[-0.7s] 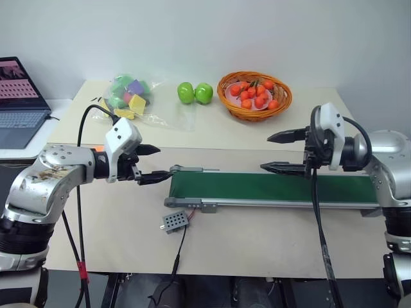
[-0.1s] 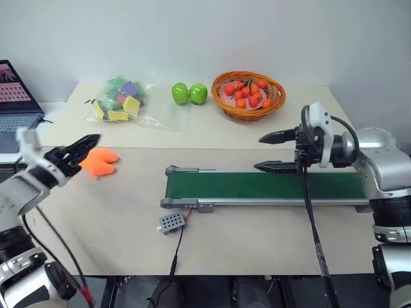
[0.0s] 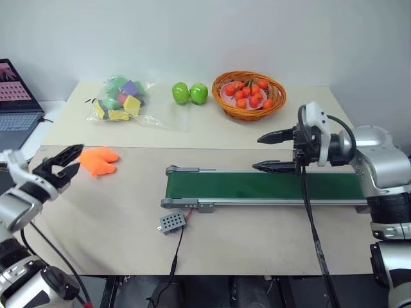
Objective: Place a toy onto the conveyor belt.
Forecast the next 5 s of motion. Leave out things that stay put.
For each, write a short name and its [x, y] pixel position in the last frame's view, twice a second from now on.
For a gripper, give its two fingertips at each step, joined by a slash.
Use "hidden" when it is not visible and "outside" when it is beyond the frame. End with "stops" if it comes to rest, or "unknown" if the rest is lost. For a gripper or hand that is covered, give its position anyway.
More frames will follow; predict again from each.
orange plush toy: [101, 160] [101, 160] [101, 160] [101, 160] [99, 154] [92, 124] [84, 95] [170, 118] [206, 161] [211, 177] [226, 185]
left gripper: [83, 145]/[80, 164] [87, 157]/[88, 177] [89, 162]/[93, 182] [90, 157]/[94, 178] [92, 150]/[95, 169] [87, 127]/[90, 139] [82, 104]/[84, 109] [159, 123]/[160, 127] [196, 159]/[195, 165] [192, 166]/[189, 180] [183, 157]/[183, 182]
right gripper: [257, 141]/[252, 166] [259, 139]/[255, 165] [263, 137]/[259, 164] [266, 136]/[262, 164] [265, 137]/[261, 164] [264, 137]/[259, 164] [262, 137]/[258, 164] [260, 140]/[256, 167] [263, 142]/[258, 168] [265, 141]/[259, 168] [270, 140]/[263, 167]

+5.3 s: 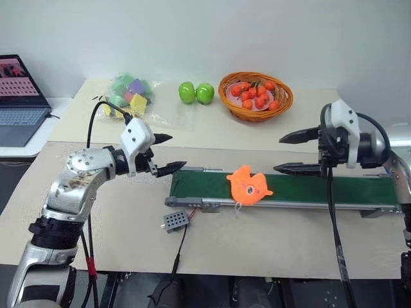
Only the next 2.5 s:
orange plush toy: [249, 187] [285, 187] [323, 188] hidden hidden hidden
left gripper: [173, 137]/[187, 162] [183, 129]/[196, 154] [179, 125]/[193, 149] [174, 121]/[188, 144] [168, 118]/[183, 139] [164, 115]/[179, 135]
right gripper: [279, 141]/[273, 168] [276, 138]/[270, 166] [275, 137]/[269, 164] [275, 136]/[268, 163] stops

